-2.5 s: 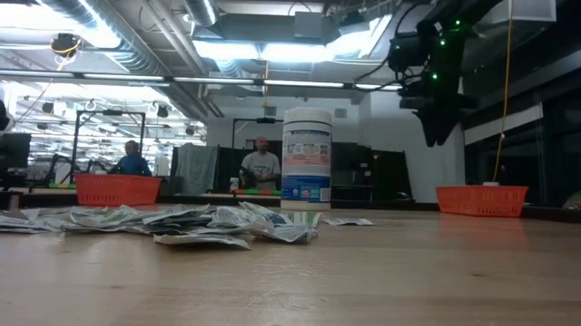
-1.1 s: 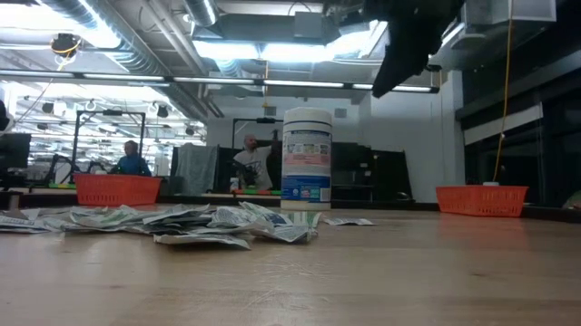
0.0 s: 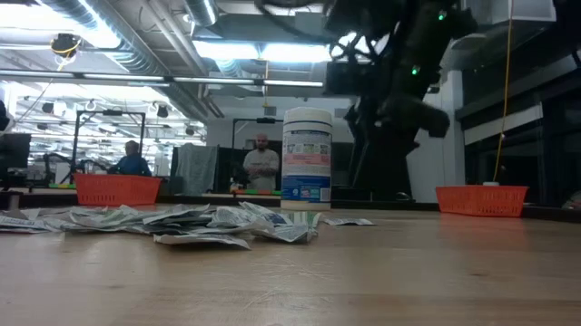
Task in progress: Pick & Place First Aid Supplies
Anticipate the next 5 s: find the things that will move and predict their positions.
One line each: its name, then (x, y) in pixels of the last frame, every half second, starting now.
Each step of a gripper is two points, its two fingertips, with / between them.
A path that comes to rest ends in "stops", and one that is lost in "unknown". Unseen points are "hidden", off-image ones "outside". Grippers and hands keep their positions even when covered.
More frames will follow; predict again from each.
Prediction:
small white first aid packet: (348, 222) (348, 222) (349, 222) (346, 219) (360, 165) (366, 73) (379, 25) (392, 16) (405, 63) (427, 105) (463, 132)
robot's right gripper: (349, 185)/(344, 179) (344, 208)/(339, 203) (351, 239)/(348, 235) (349, 230)/(349, 230) (355, 150)/(355, 150) (366, 56)/(366, 56) (382, 11)/(382, 11) outside (388, 65)/(388, 65) (425, 106)/(425, 106) (463, 141)/(463, 141)

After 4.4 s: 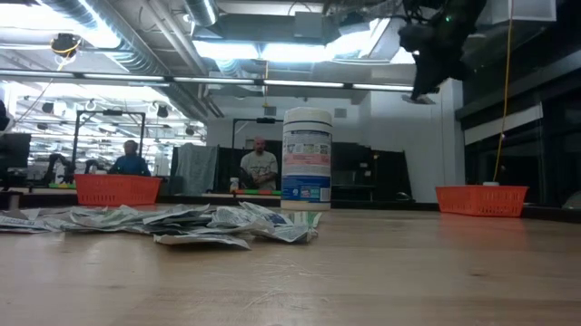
small white first aid packet: (418, 100) (459, 126) (477, 158) hidden hidden hidden hidden hidden hidden hidden hidden
robot's right gripper: (419, 102)/(419, 102) (455, 133)/(455, 133) (468, 163)/(468, 163) (467, 168)/(470, 168) (463, 168)/(473, 168) (422, 140)/(429, 142) (368, 93)/(371, 99) (316, 86)/(315, 93) (256, 84)/(256, 88) (176, 97)/(179, 97) (154, 160)/(159, 156)

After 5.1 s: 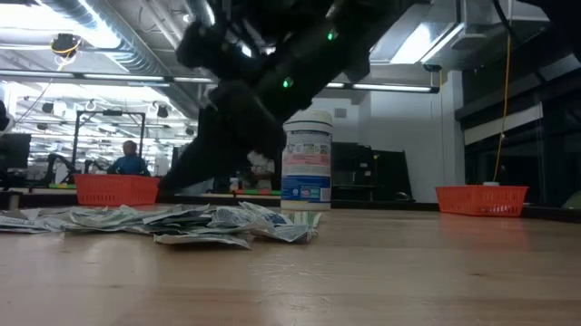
flat white first aid packet: (179, 215) (180, 216) (182, 222) (177, 195) (191, 137) (299, 51) hidden hidden hidden hidden hidden
robot's right gripper: (158, 171)/(163, 166) (161, 189)/(165, 186) (179, 197)/(180, 196) (177, 172)/(177, 172) (196, 106)/(196, 106) outside outside outside outside outside outside

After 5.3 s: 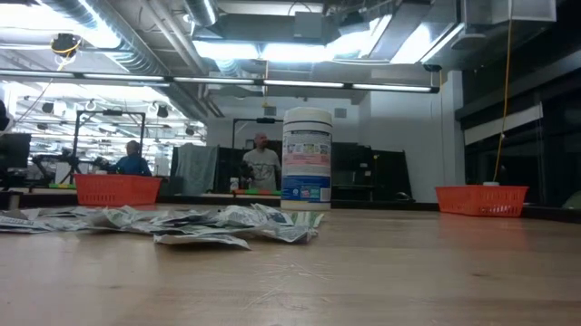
robot's right gripper: outside outside (398, 61)/(391, 83) (294, 130)/(297, 143) (275, 188)/(284, 194) (268, 202)/(277, 208) (268, 202)/(274, 206) (270, 204)/(271, 204) (252, 181)/(256, 184) (254, 202)/(255, 198) (261, 216)/(262, 212)

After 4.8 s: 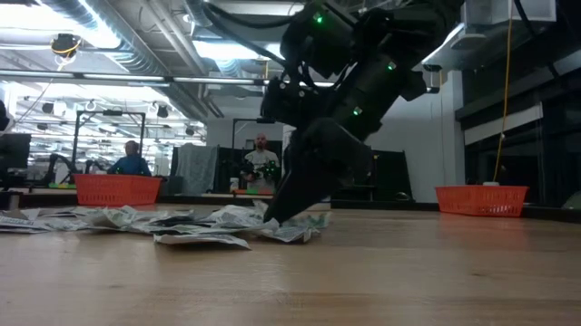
blue and white first aid packet: (271, 218) (271, 219) (265, 201) (285, 125) (336, 59) (379, 24) hidden hidden hidden hidden hidden
robot's right gripper: (260, 214)/(261, 210) (262, 215)/(262, 214) (257, 184)/(258, 184) (256, 126)/(256, 129) (305, 20)/(303, 26) outside outside outside outside outside outside

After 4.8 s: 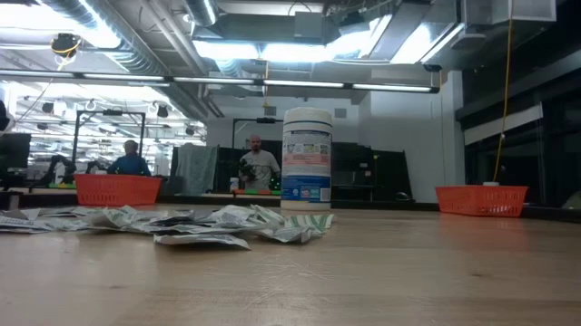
robot's right gripper: outside outside (560, 53)/(549, 82) outside (297, 22)/(304, 33) (296, 25)/(303, 36) (302, 30)/(304, 42) (323, 63)/(323, 71) (335, 127)/(331, 132) (328, 159)/(324, 161) (318, 152)/(315, 155)

